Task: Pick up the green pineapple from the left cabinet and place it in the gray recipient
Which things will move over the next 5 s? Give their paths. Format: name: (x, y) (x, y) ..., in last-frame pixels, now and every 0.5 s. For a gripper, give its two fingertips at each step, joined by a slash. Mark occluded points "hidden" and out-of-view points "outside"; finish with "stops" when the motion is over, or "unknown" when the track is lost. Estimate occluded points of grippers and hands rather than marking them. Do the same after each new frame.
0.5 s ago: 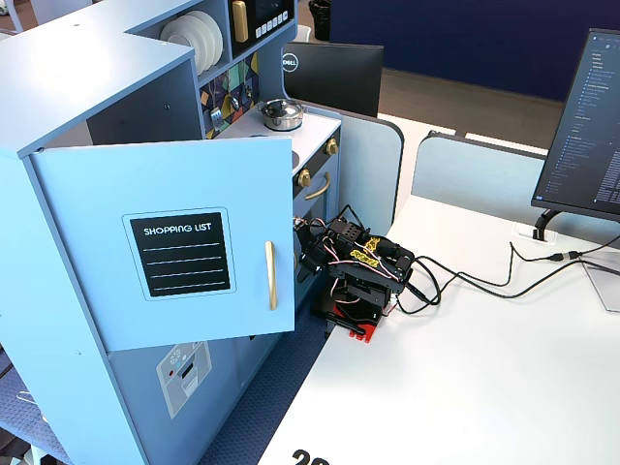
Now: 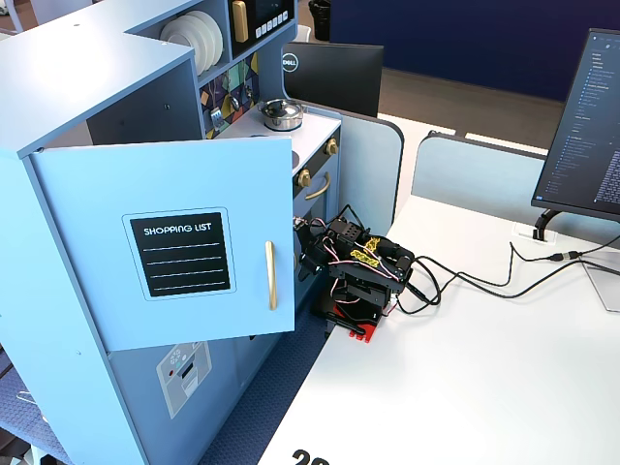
black gripper: (298, 281)/(301, 279) (285, 271)/(286, 267) (272, 260)/(271, 254) (256, 254)/(254, 243) (240, 254)/(234, 236) (227, 252)/(222, 235) (215, 251)/(211, 238) (207, 250)/(205, 242) (216, 247)/(214, 239) (259, 233)/(257, 226) (270, 197)/(269, 190)

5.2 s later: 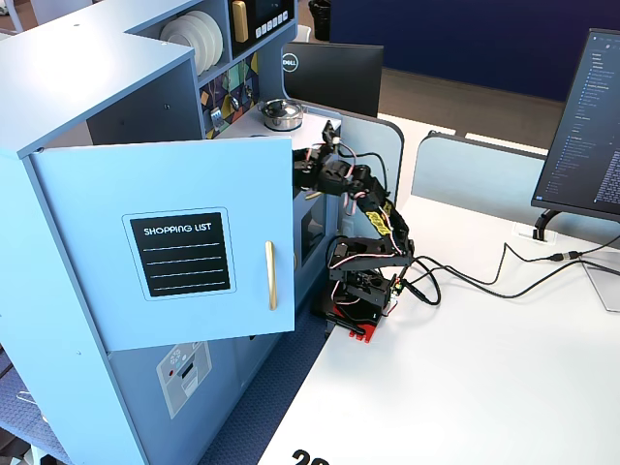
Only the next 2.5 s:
black gripper: (268, 181)/(268, 173) (250, 184)/(253, 172) (232, 186)/(238, 171) (263, 202)/(267, 191) (294, 249)/(296, 246) (296, 278)/(299, 276)

